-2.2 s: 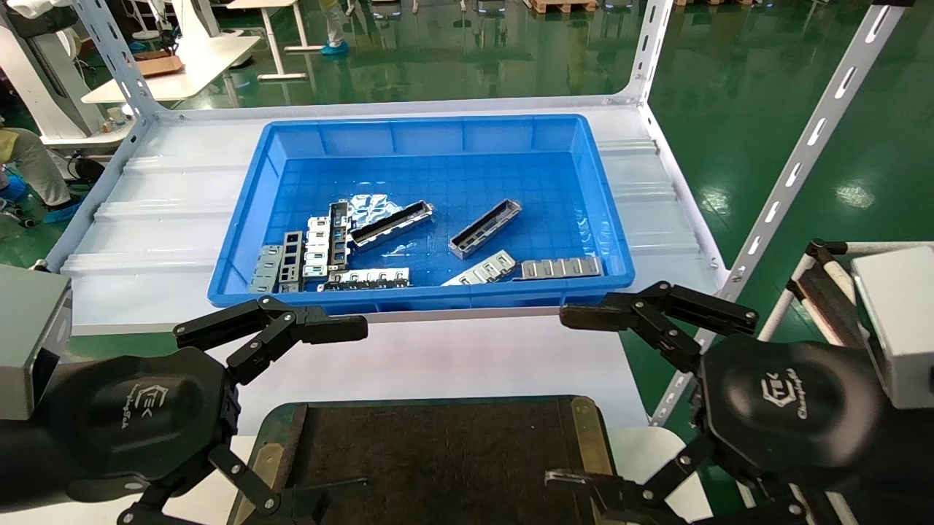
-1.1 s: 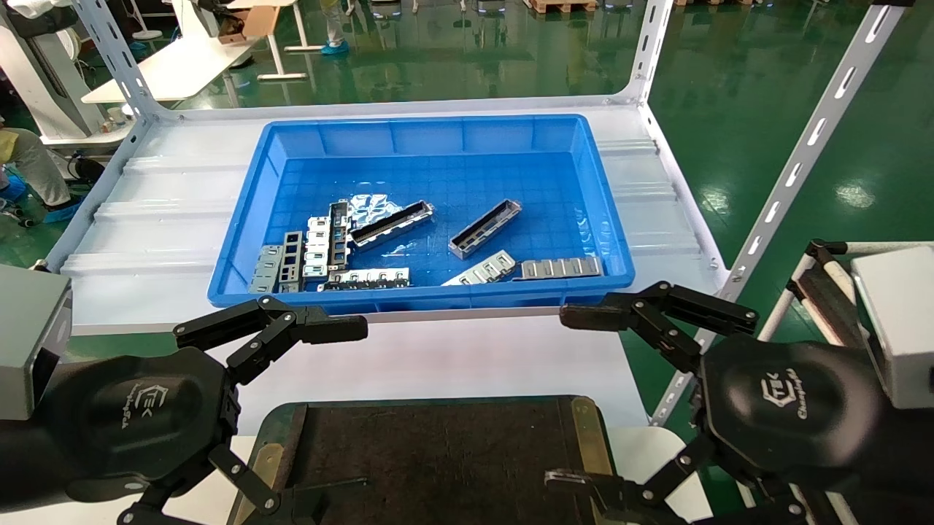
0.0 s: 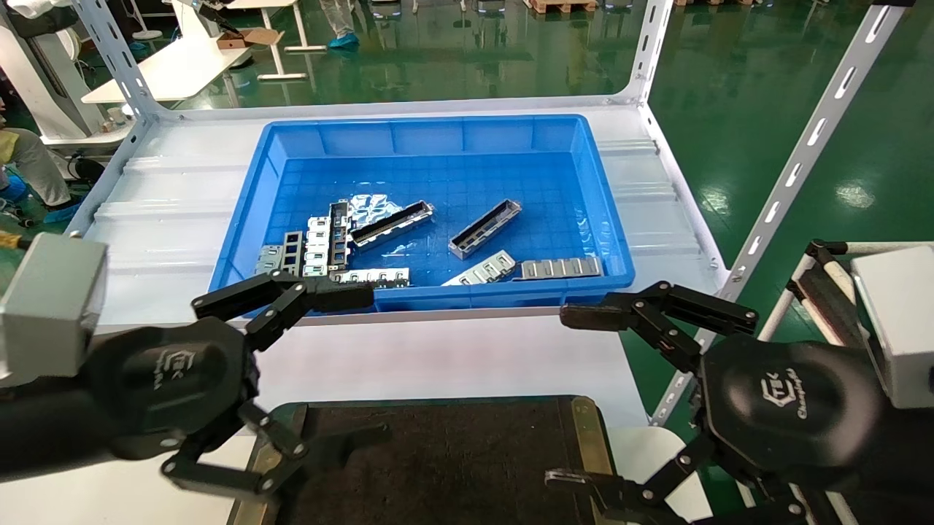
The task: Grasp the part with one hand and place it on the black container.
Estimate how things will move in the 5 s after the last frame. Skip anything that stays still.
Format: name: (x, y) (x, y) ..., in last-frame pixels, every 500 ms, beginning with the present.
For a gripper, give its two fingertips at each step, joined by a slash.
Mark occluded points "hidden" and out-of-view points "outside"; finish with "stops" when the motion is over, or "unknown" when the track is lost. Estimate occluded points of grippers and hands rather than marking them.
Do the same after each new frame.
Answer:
silver metal connector housing: (485, 229) (485, 229) (485, 229) (485, 229) (485, 229) (485, 229) (485, 229) (484, 229) (484, 222) (500, 188) (533, 192)
robot's left gripper: (349, 409)/(342, 296) (426, 317)/(401, 237) (476, 255)/(442, 201) (502, 238)/(466, 197) (492, 236)/(454, 200) (483, 236)/(445, 203) (481, 240)/(445, 211) (478, 241)/(453, 221) (471, 232)/(460, 223) (487, 197)/(477, 189) (505, 197)/(495, 186)
robot's right gripper: (567, 458)/(574, 332) (567, 458)/(574, 332) (567, 458)/(574, 332) (567, 458)/(574, 332) (567, 458)/(574, 332) (567, 458)/(574, 332) (563, 451)/(569, 336) (551, 427)/(557, 351) (545, 400)/(548, 372) (545, 389)/(545, 383) (545, 389)/(545, 383)

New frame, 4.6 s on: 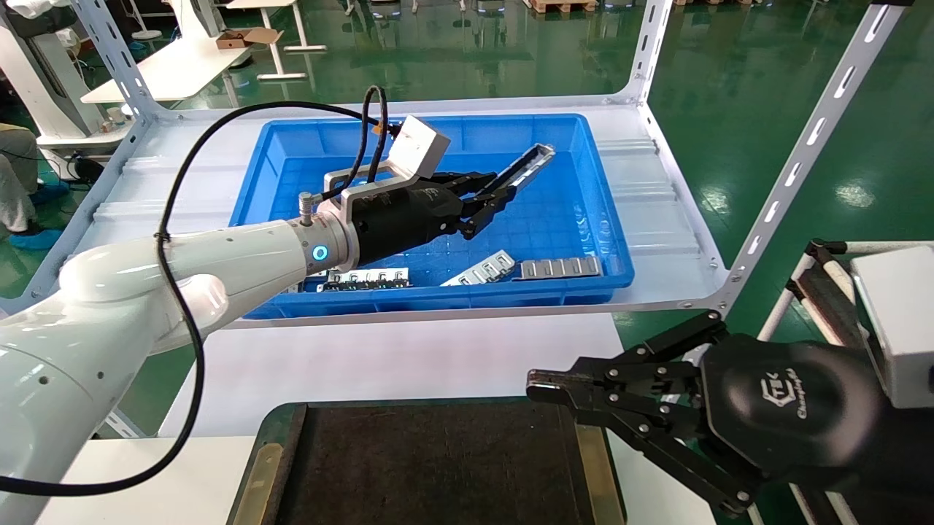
silver metal connector housing: (512, 178) (540, 197) (542, 335) (535, 455) (499, 486) (482, 459) (473, 442) (469, 439) (468, 444) (467, 451) (467, 457)
robot's left gripper: (495, 190)/(485, 182) (504, 212)/(495, 200) (500, 330)/(494, 312) (495, 475)/(488, 455) (477, 498)/(467, 486) (467, 468)/(455, 464) (467, 451)/(454, 451) (465, 448)/(453, 450) (463, 459)/(451, 461) (462, 470)/(450, 471) (461, 476)/(448, 477)

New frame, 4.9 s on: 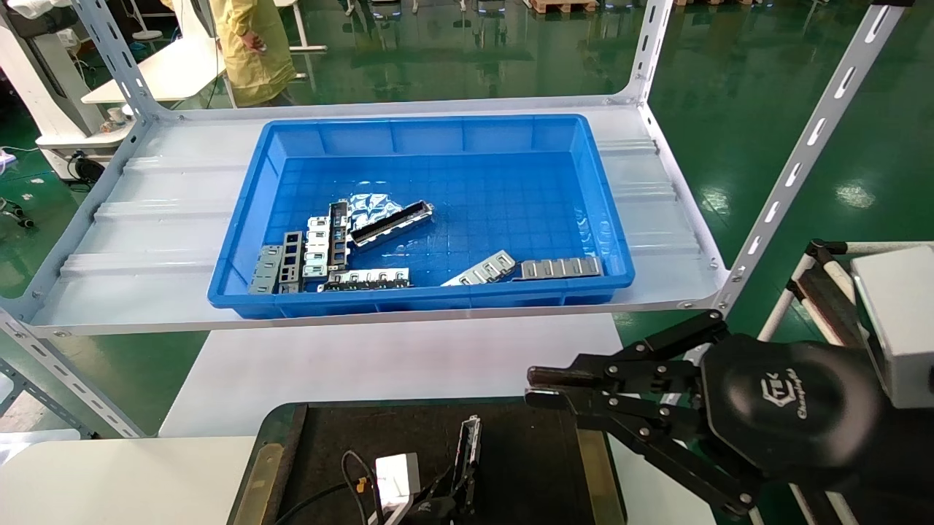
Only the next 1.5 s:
robot's left gripper: (462, 476)/(449, 477) (463, 469)/(441, 470) (463, 469)/(424, 460) (444, 502)/(402, 470)
robot's right gripper: (545, 390)/(546, 382) (545, 404)/(549, 369) (553, 432)/(559, 348) (564, 453)/(571, 334)

